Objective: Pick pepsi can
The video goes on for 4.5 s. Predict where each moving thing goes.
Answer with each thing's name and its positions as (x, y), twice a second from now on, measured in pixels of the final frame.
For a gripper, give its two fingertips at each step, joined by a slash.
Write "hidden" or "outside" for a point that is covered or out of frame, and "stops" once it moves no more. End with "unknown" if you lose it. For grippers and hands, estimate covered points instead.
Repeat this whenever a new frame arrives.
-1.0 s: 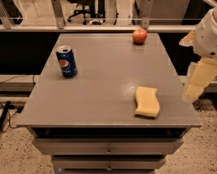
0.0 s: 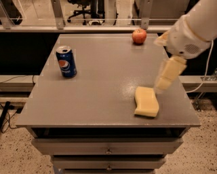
robot gripper: (158, 90)/(155, 42) (134, 84)/(133, 41) (107, 78)/(108, 39) (93, 77)/(96, 40) (89, 75)/(93, 37) (82, 72)/(87, 35) (72, 69)/(79, 36) (66, 70)/(75, 41) (59, 71)/(68, 46) (57, 68)/(67, 51)

